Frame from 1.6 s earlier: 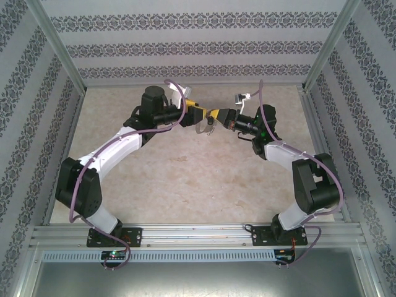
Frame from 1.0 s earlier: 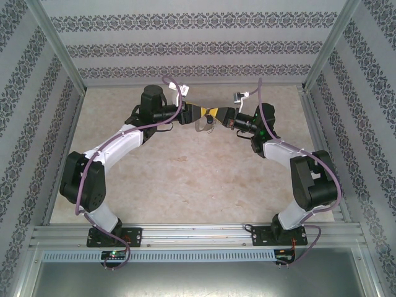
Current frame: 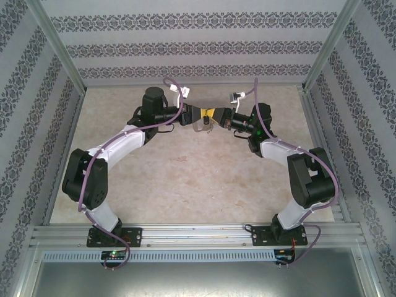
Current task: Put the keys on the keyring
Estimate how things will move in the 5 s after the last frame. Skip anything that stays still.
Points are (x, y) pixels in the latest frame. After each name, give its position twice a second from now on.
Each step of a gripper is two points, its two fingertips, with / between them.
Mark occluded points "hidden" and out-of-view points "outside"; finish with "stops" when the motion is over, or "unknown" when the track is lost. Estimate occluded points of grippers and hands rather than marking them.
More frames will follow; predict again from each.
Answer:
metal plate with keyrings: (202, 123) (203, 123) (205, 123) (204, 121) (211, 120) (209, 119) (207, 119) hidden (210, 119) (212, 119) (208, 118)
robot's right gripper: (207, 112)/(207, 113) (207, 113)/(207, 113) (220, 111)/(221, 114) (217, 121)/(224, 119) (209, 125)/(216, 120) (203, 125)/(210, 118) (202, 119)/(210, 112) (204, 115)/(209, 110) (205, 117)/(213, 110) (210, 119)/(219, 112) (204, 114)/(212, 107)

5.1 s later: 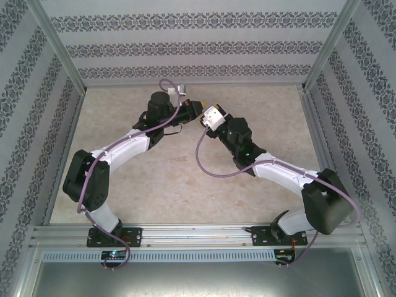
metal plate with keyrings: (207, 118) (204, 120) (203, 128) (203, 142) (204, 150) (204, 150) (205, 150) (206, 151) (206, 151) (206, 151) (209, 145)
robot's left gripper: (206, 107)/(206, 107) (206, 107)/(206, 107) (206, 106)/(206, 106) (206, 104)/(209, 102) (199, 109)/(203, 107) (189, 121)/(196, 121) (201, 145)/(208, 151) (207, 154)/(212, 164) (208, 160)/(212, 170) (212, 163)/(214, 168) (214, 164)/(214, 164)
robot's right gripper: (203, 113)/(211, 107) (208, 111)/(209, 110) (207, 110)/(207, 110) (212, 109)/(212, 108) (221, 112)/(223, 111) (221, 132)/(230, 132) (235, 138)/(245, 140) stops

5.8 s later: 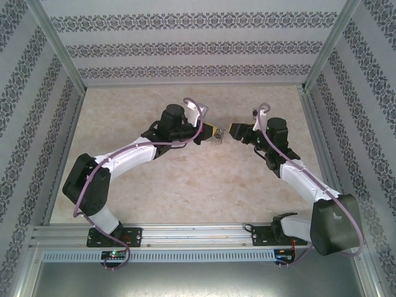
metal plate with keyrings: (213, 135) (211, 131) (210, 127) (210, 127) (211, 129) (212, 131) (214, 131) (216, 126) (211, 132) (215, 138) (213, 141)
black-headed key: (218, 135) (215, 129) (213, 124) (214, 120) (216, 121) (217, 121) (219, 120) (220, 115) (218, 120) (213, 126) (210, 129)
robot's left gripper: (215, 129)/(215, 129) (212, 119)/(212, 119) (210, 116)/(211, 116) (211, 115)/(211, 115) (211, 114)/(211, 114) (210, 117)/(210, 117) (208, 116)/(212, 116) (203, 115)/(210, 120) (202, 118)/(210, 128) (203, 122)/(210, 132) (201, 128)/(207, 138)
robot's right gripper: (230, 125)/(238, 125) (224, 130)/(231, 128) (214, 130)/(220, 126) (210, 123)/(216, 119) (212, 121)/(212, 120) (216, 124)/(217, 124) (217, 122)/(217, 122) (219, 114)/(219, 114) (218, 118)/(218, 118) (212, 126)/(212, 125) (209, 132)/(209, 131)

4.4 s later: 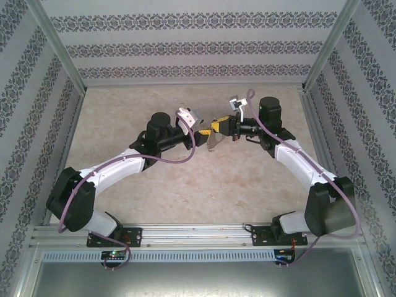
metal plate with keyrings: (215, 137) (213, 140) (210, 144) (206, 148) (207, 147) (204, 145) (199, 142) (199, 141) (199, 140) (200, 141) (201, 144)
black-headed key: (214, 126) (210, 129) hidden hidden hidden hidden hidden hidden hidden (207, 131) (207, 132)
robot's left gripper: (203, 121)/(210, 131) (201, 127)/(208, 137) (199, 131)/(206, 141) (198, 132)/(205, 142) (200, 131)/(207, 141) (202, 130)/(207, 136) (204, 132)/(205, 133) (204, 133)/(205, 133) (204, 133)/(205, 134) (204, 132)/(204, 132) (205, 137)/(205, 137)
robot's right gripper: (212, 125)/(213, 125) (209, 131)/(209, 131) (206, 136)/(207, 136) (207, 134)/(207, 134) (207, 135)/(207, 134) (206, 135)/(206, 134) (207, 135)/(207, 134) (207, 134)/(207, 134) (210, 132)/(210, 131) (209, 130)/(210, 130) (220, 124)/(226, 118)

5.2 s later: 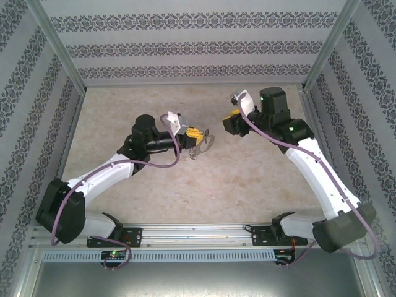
black-headed key: (206, 133) (204, 130) (205, 132) (206, 133) (205, 133) (204, 132) (205, 129) (206, 126) stops
robot's left gripper: (202, 135)/(202, 136) (199, 131)/(199, 132) (201, 133)/(201, 133) (202, 133)/(202, 133) (202, 135)/(202, 136) (202, 135)/(202, 136) (188, 111)/(192, 120) (192, 114)/(195, 118) (200, 120)/(201, 124) (204, 121)/(204, 124) (203, 123)/(204, 126)
robot's right gripper: (222, 121)/(230, 115) (214, 128)/(220, 122) (207, 128)/(211, 120) (202, 130)/(203, 126) (202, 132)/(202, 130) (202, 132)/(202, 131) (207, 123)/(207, 122) stops

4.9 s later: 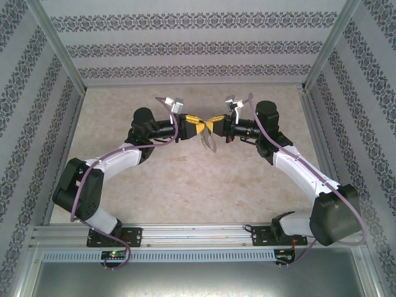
robot's right gripper: (207, 123)/(207, 123) (206, 124)/(207, 124) (214, 126)/(218, 122) (211, 132)/(215, 124) (205, 131)/(210, 124) (212, 116)/(216, 115) (208, 121)/(213, 121) (209, 124)/(209, 124) stops

